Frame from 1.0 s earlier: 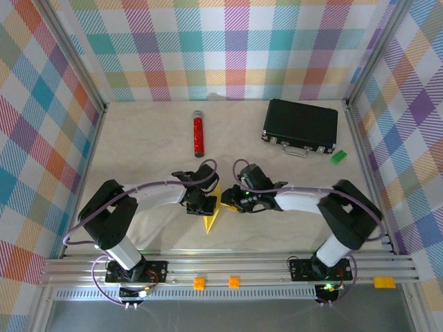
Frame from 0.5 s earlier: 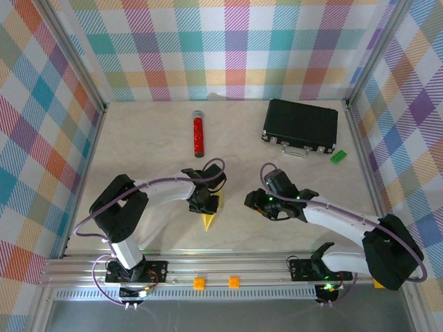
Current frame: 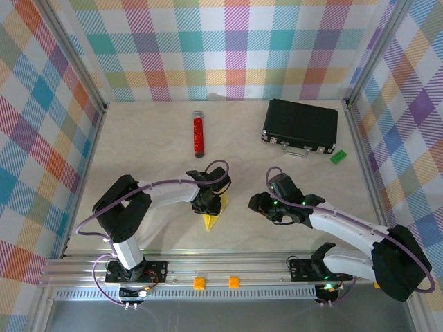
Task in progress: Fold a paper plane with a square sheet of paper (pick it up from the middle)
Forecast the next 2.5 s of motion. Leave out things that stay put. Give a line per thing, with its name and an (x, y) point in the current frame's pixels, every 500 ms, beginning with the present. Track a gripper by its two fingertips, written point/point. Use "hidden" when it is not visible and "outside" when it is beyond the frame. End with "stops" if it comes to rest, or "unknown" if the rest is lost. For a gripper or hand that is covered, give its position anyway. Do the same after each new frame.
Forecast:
robot's left gripper: (208, 211)/(213, 212) (207, 211)/(216, 212) (206, 210)/(219, 211) (193, 190)/(217, 190) (129, 182)/(154, 178) (135, 173)/(159, 170)
robot's right gripper: (250, 206)/(258, 211) (251, 206)/(259, 211) (256, 205)/(265, 210) (277, 186)/(294, 191) (295, 178)/(313, 179) (291, 161)/(310, 160)

